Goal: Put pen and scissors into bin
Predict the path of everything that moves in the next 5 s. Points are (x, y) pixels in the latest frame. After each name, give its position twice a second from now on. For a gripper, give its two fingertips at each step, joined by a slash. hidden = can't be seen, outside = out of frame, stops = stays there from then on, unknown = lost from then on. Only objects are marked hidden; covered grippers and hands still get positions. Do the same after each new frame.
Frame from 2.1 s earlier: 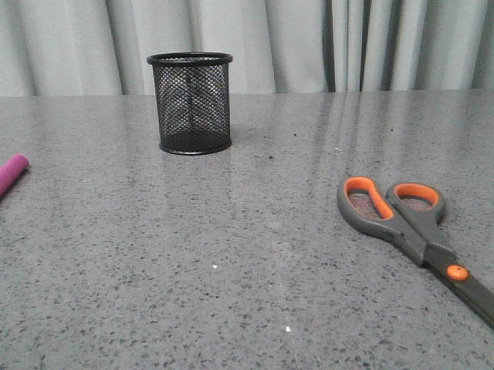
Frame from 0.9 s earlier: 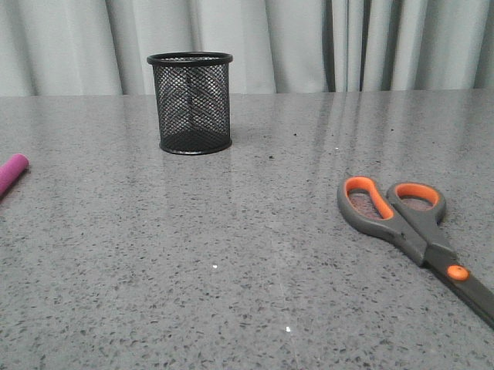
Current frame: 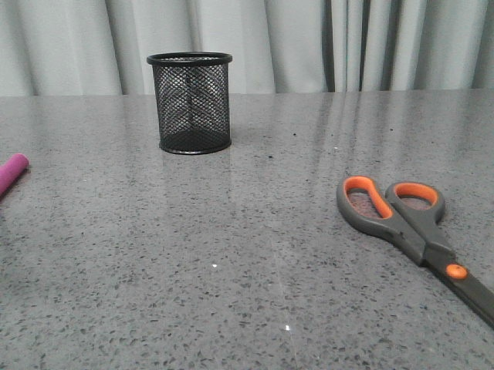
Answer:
pink pen: (10, 173) (10, 173) (10, 173) (20, 173) hidden (177, 6) (195, 43) (195, 69) (200, 89) stops
left gripper: outside outside (9, 178)/(0, 174) (13, 185)/(2, 179) outside outside (207, 20)/(192, 21) (214, 22)/(185, 32) outside outside outside
right gripper: outside outside outside outside outside outside outside outside outside (421, 126)/(488, 114) (370, 227)/(470, 207)

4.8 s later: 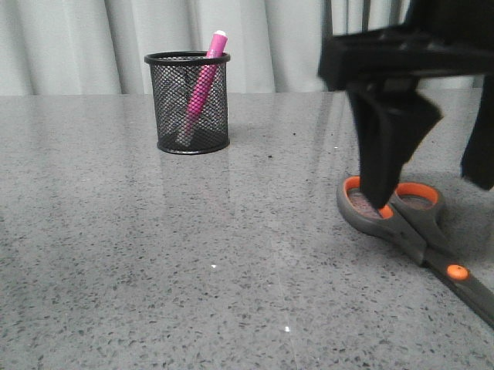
grey and orange scissors: (418, 236) (418, 236) (370, 202) (230, 59) (175, 21) (172, 47) (171, 55) stops
right gripper: (377, 207)/(480, 187) (356, 262)/(452, 243) (380, 247)/(418, 239) outside outside (151, 42)/(168, 45) (138, 39)/(184, 41) outside outside outside outside

